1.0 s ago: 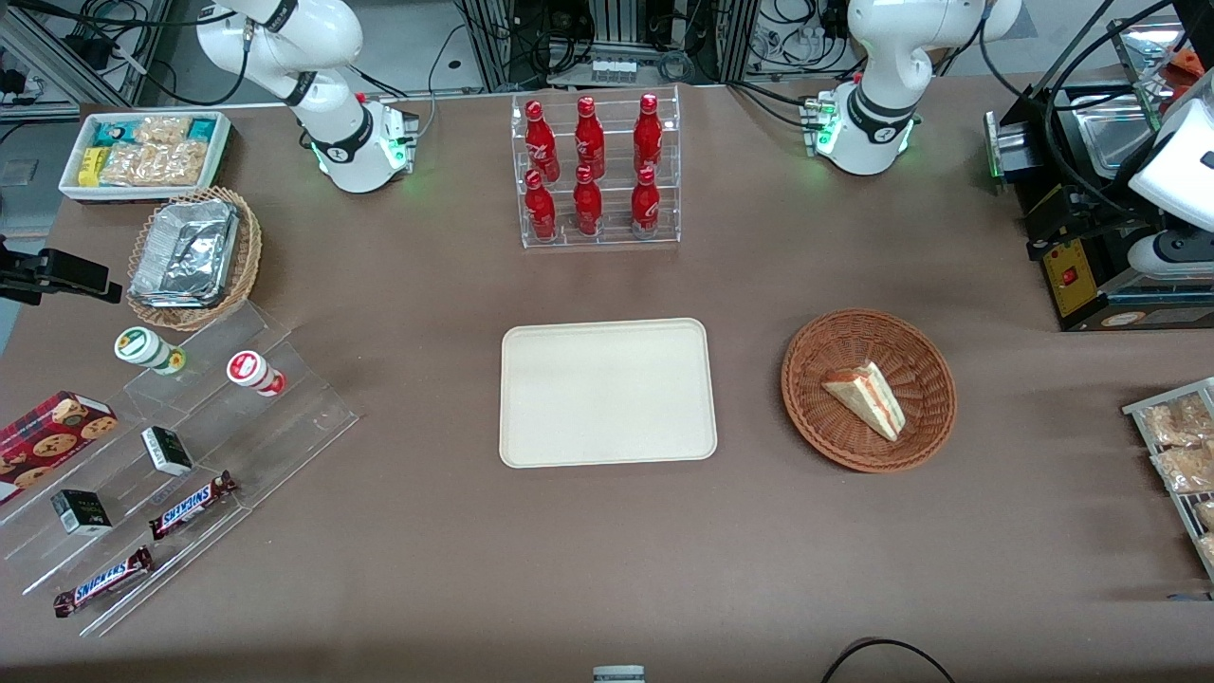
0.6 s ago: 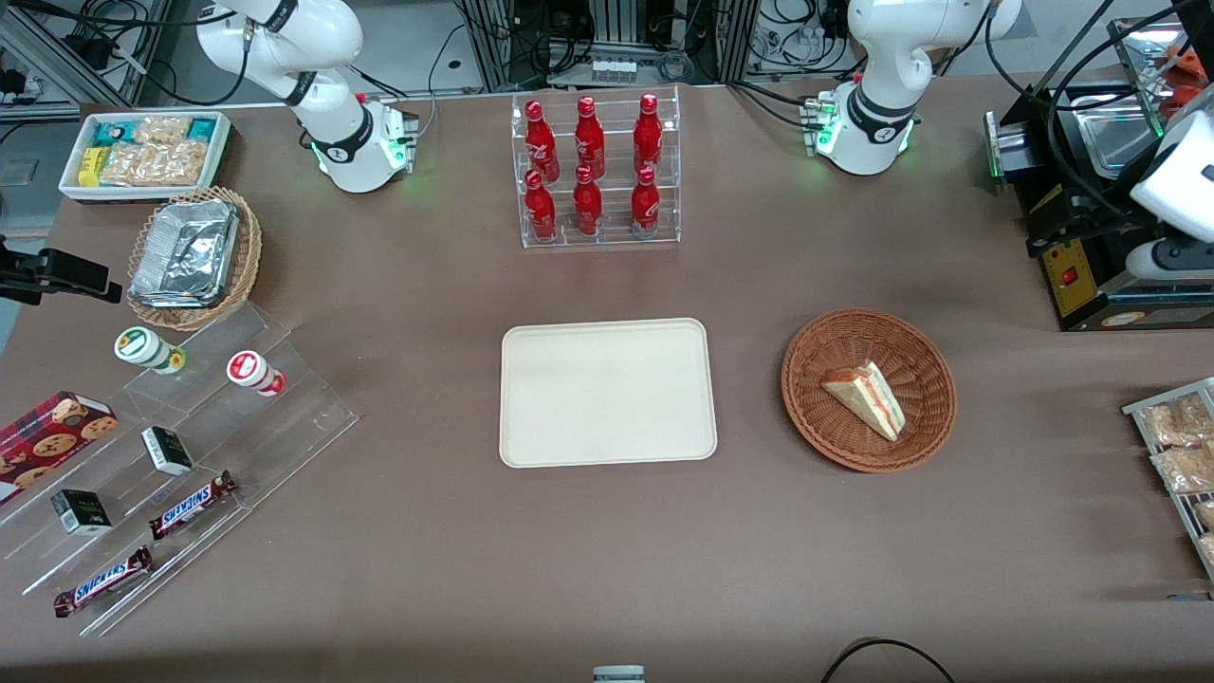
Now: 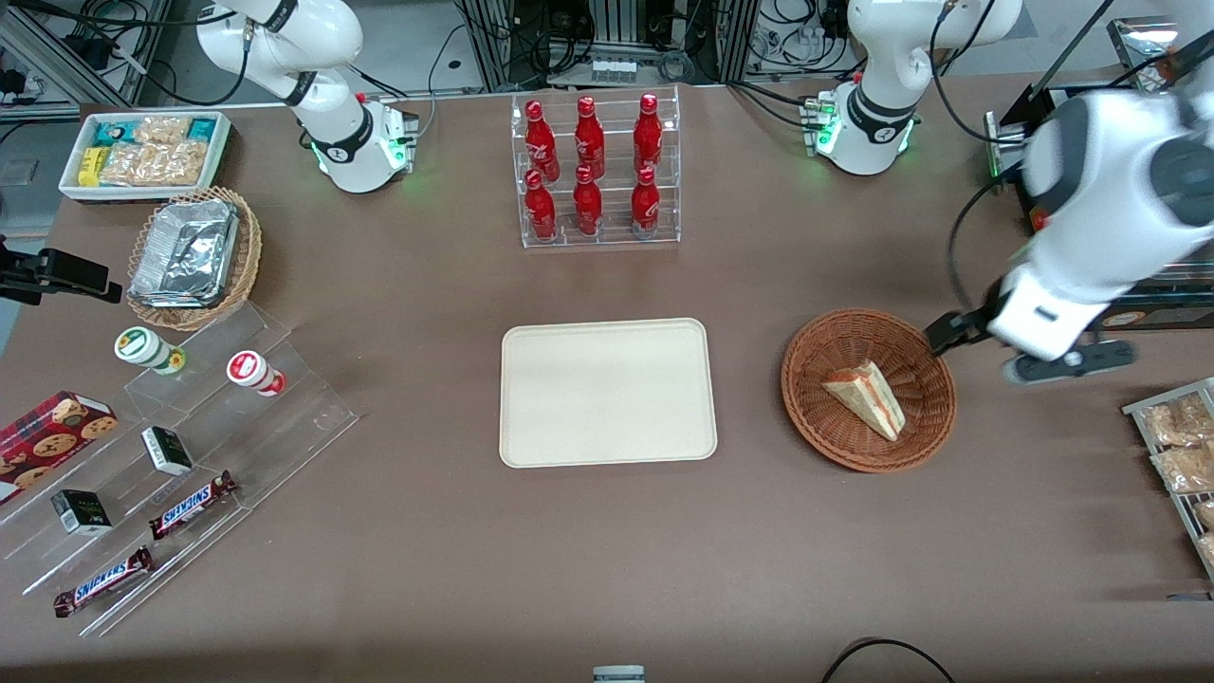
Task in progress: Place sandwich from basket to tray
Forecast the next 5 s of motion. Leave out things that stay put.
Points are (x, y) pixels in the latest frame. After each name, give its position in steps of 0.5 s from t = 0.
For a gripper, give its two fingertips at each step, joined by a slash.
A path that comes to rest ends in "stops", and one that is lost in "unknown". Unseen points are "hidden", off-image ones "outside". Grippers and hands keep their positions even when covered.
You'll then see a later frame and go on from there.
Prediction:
triangular sandwich: (867, 398) (867, 398) (867, 399) (865, 400) (801, 392) (726, 383) (652, 374) (632, 379) (612, 384) stops
gripper: (936, 351)/(1000, 340) (866, 375)/(911, 347) (844, 392)/(884, 365) (848, 398)/(873, 380) (874, 366)/(886, 358) (767, 332)/(778, 328) (639, 339)/(650, 338) (607, 358)/(617, 358) (599, 366)/(608, 367) (581, 367)/(618, 370) (639, 360)/(701, 353)

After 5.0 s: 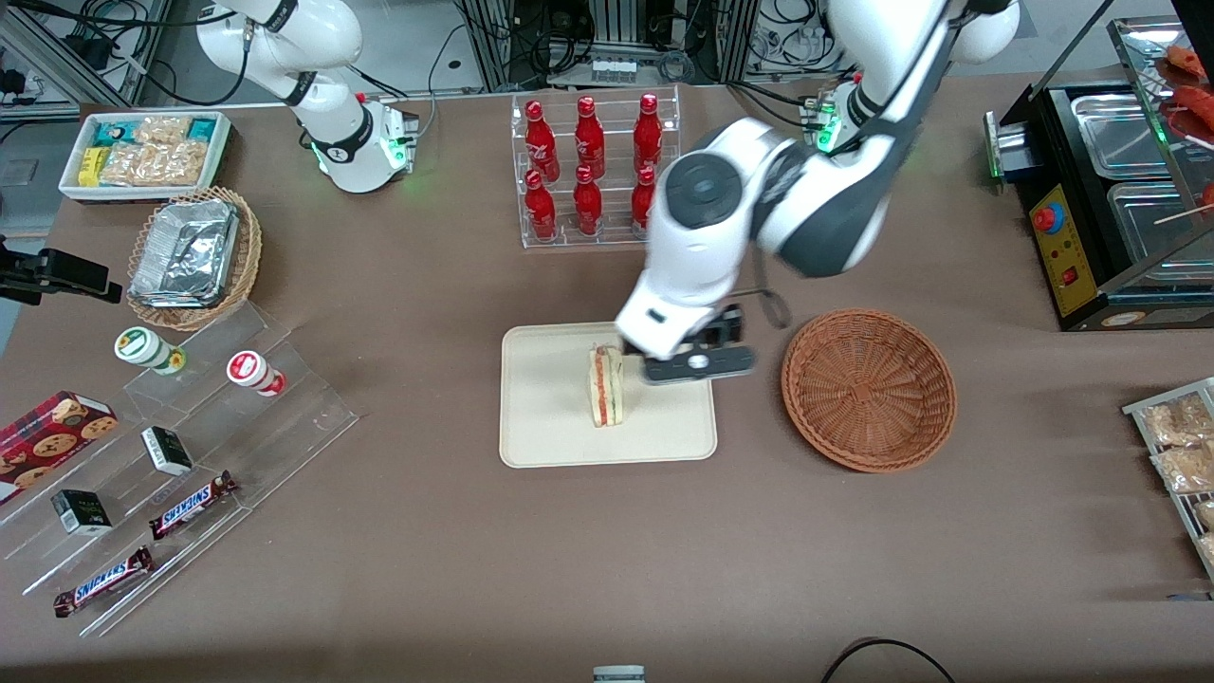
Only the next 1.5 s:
gripper: (648, 360)/(711, 351) (830, 328)/(902, 318) (960, 292)/(1038, 290) (1000, 275)/(1080, 275)

